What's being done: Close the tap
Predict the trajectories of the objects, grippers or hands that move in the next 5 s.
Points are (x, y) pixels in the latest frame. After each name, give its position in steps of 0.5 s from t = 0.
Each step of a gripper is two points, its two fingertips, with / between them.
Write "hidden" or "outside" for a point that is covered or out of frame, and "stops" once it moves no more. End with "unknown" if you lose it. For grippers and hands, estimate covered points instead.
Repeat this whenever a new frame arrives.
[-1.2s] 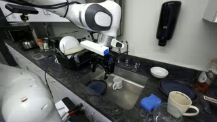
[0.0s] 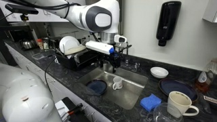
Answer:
gripper: (114, 72)/(102, 68) (125, 67)/(113, 65) (132, 64)/(119, 65) (131, 61)/(119, 63) (133, 56)/(122, 59) (138, 58)/(128, 61) (141, 60)/(131, 63) (144, 62)/(134, 64) (143, 63)/(134, 65) (141, 64)/(137, 65) (140, 65)/(139, 65)

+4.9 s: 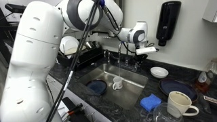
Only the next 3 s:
gripper: (140, 65)/(139, 65) (141, 65)/(141, 65) (143, 64)/(143, 64) (144, 64)/(143, 64) (144, 64)/(143, 64) (143, 64)/(143, 65) (140, 57)/(138, 59)

